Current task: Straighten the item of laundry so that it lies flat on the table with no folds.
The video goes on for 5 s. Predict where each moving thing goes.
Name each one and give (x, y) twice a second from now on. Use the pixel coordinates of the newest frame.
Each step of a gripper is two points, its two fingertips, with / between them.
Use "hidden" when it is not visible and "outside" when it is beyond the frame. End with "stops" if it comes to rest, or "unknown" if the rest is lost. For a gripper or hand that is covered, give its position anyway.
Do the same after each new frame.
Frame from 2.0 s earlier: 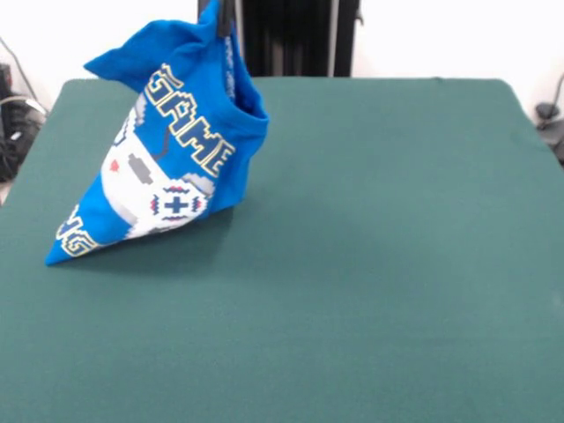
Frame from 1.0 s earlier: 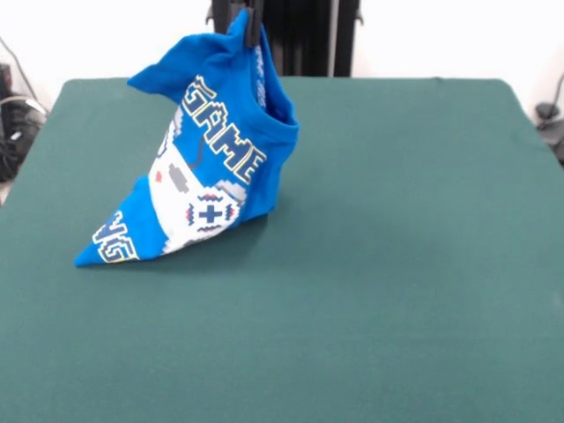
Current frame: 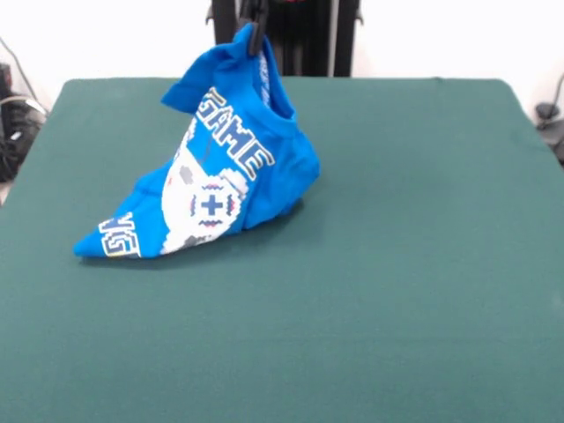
blue printed T-shirt: (222, 167) (244, 150) (260, 149) (254, 162) (252, 167) stops
gripper: (255, 58)/(255, 58) (296, 48)/(296, 48) (308, 40)/(293, 32) (284, 38)/(263, 25) (159, 18)/(148, 4) (39, 13)/outside (25, 46)/(15, 29) (59, 72)/(45, 55) (92, 87)/(76, 70) (122, 96)/(104, 80) (157, 117)/(136, 102)

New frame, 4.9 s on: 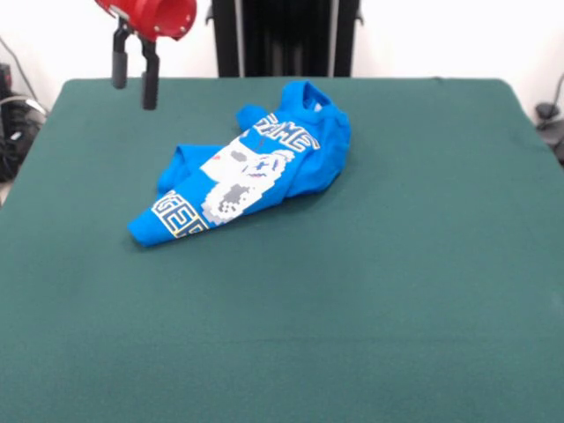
gripper: (145, 108)/(125, 92) (185, 139)/(162, 123) (243, 168)/(217, 151) (297, 180)/(269, 163) (307, 172)/(281, 155) (303, 143)/(280, 126) (298, 139)/(277, 122) (298, 143)/(276, 127) (309, 160)/(286, 145) (307, 195)/(286, 179) (299, 203)/(282, 190)

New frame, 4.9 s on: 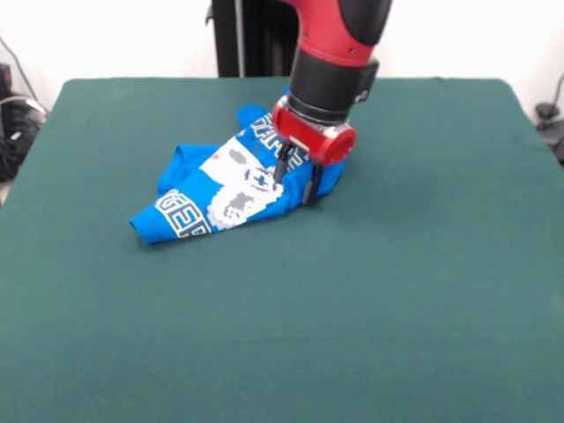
blue printed T-shirt: (251, 173) (248, 172) (225, 164) (178, 117) (117, 78) (48, 70) (4, 92) (0, 138) (28, 171) (89, 201) (144, 240)
gripper: (300, 204)/(282, 190) (279, 189)/(279, 189) (239, 144)/(239, 144) (174, 61)/(174, 61) (93, 8)/(93, 8) outside outside outside outside (72, 113)/(72, 113) (140, 146)/(140, 146)

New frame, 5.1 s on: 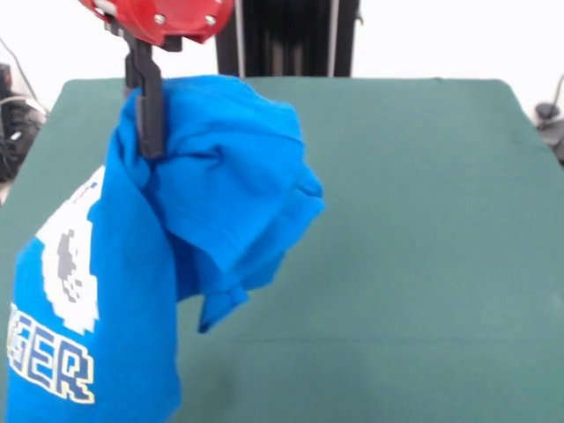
blue printed T-shirt: (154, 249) (207, 281) (225, 295) (210, 291) (62, 291) (44, 322) (150, 326) (248, 329) (276, 314) (292, 309) (275, 325)
gripper: (141, 147)/(141, 147) (194, 181)/(194, 181) (214, 189)/(214, 189) (203, 177)/(203, 177) (6, 167)/(6, 167) outside (133, 230)/(133, 230) (234, 235)/(234, 235) (279, 232)/(279, 232) (303, 208)/(303, 208) (288, 234)/(288, 234)

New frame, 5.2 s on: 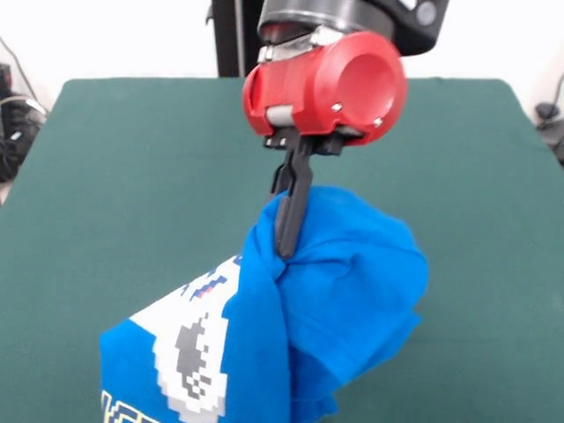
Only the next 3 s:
blue printed T-shirt: (263, 335) (231, 322) (197, 279) (166, 217) (140, 180) (134, 193) (136, 198)
gripper: (272, 247)/(272, 247) (237, 246)/(237, 246) (179, 208)/(179, 208) (148, 149)/(148, 149) (116, 70)/(116, 69) (117, 46)/(117, 42) (102, 34)/(105, 31)

